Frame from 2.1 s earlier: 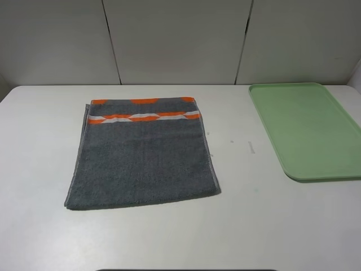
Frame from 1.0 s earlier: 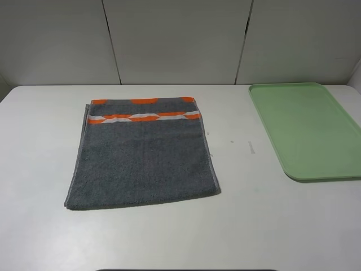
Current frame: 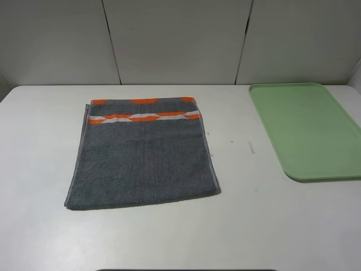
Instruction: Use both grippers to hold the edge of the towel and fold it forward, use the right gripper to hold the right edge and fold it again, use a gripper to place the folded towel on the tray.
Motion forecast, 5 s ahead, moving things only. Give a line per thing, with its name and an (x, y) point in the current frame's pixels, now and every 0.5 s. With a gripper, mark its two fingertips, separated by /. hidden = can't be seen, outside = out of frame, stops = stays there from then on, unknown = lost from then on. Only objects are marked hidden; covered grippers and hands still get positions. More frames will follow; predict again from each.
left gripper: outside outside outside outside (77, 49)/(54, 14) (104, 94)/(86, 54) (97, 139)/(91, 99) (74, 168)/(80, 126) (72, 186)/(78, 144) (69, 204)/(77, 162) (68, 214)/(76, 171)
right gripper: outside outside outside outside outside (232, 66)/(256, 25) (207, 119)/(217, 76) (214, 135)/(218, 91) (214, 154)/(214, 113) (213, 173)/(211, 135) (211, 190)/(207, 153)

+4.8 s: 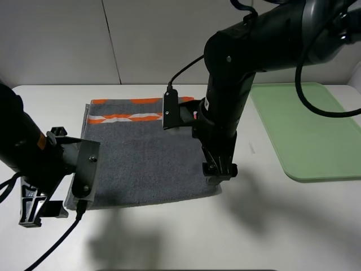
left gripper: (68, 215)/(76, 172) (68, 212)/(76, 170) (71, 209)/(79, 167) (79, 207)/(85, 166) (82, 218)/(91, 177) (84, 226)/(95, 187) (86, 227)/(97, 192) (88, 219)/(95, 197) (90, 211)/(93, 202) (73, 204)/(74, 199) (42, 201)/(44, 196)
right gripper: (213, 184)/(209, 148) (207, 199)/(204, 161) (204, 210)/(202, 171) (204, 214)/(202, 177) (204, 215)/(202, 178) (204, 215)/(202, 179) (202, 214)/(200, 180) (200, 207)/(199, 185) (198, 200)/(197, 190) (201, 186)/(200, 181) (206, 174)/(205, 169)

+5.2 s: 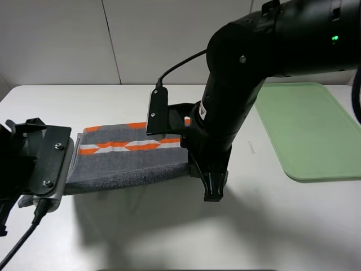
gray towel with orange stripes: (136, 158) (134, 169) (133, 178) (133, 176) (134, 175) (142, 174) (148, 171) (153, 173) (156, 176) stops
left gripper: (32, 200)/(33, 195) (36, 203)/(37, 196) (39, 201)/(40, 194) (39, 186)/(40, 179) (39, 171)/(41, 165) (68, 163)/(69, 158) (78, 160)/(79, 155) (76, 171)/(78, 150) (71, 177)/(73, 137) (67, 168)/(66, 128) outside
right gripper: (207, 172)/(206, 166) (211, 175)/(210, 169) (213, 175)/(212, 168) (210, 161)/(209, 155) (206, 147)/(205, 141) (202, 144)/(202, 138) (203, 141)/(202, 136) (207, 144)/(206, 127) (208, 147)/(209, 118) (205, 148)/(213, 118) (198, 155)/(220, 123)

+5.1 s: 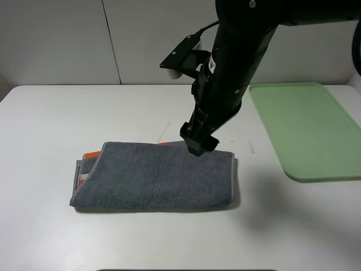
right gripper: (197, 156)/(221, 124) (194, 160)/(222, 126) (192, 165)/(223, 129) (191, 164)/(222, 127) (187, 161)/(222, 128) (182, 157)/(224, 132) (182, 152)/(231, 136) (191, 155)/(238, 138) (192, 169)/(234, 153) (194, 173)/(233, 159) (198, 171)/(234, 159)

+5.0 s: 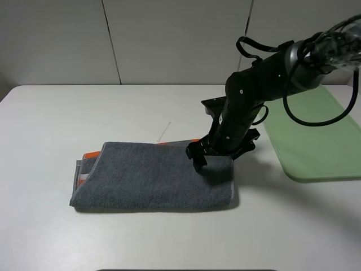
gray towel with orange stripes: (156, 176) (156, 176) (162, 173) (168, 173) (187, 159) (208, 143) (213, 140) (199, 148) (184, 157) (177, 158) (176, 165)
right gripper: (198, 171)/(234, 159) (198, 174)/(231, 162) (210, 167)/(216, 165) (214, 165)/(220, 162) (224, 135)/(229, 133) (236, 110)/(241, 108) (235, 105)/(239, 103) (208, 120)/(212, 118) (179, 136)/(184, 135) (165, 139)/(171, 136) (124, 138)/(166, 124)

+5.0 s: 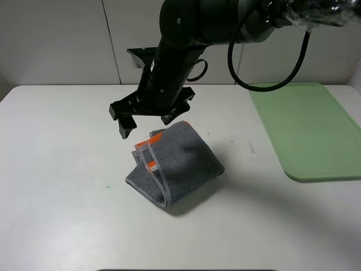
gray towel with orange stripes: (176, 165) (176, 165) (176, 165) (176, 165) (178, 162) (182, 155) (192, 147) (228, 129) (272, 118) (288, 116) (303, 114)
right gripper: (124, 138)/(166, 124) (164, 140)/(199, 120) (178, 149)/(208, 129) (181, 159)/(208, 138) (184, 155)/(206, 138) (189, 142)/(202, 133) (200, 128)/(204, 126) (236, 112)/(240, 111) (283, 104)/(288, 102) (298, 104)/(309, 101) (314, 104)/(331, 99)

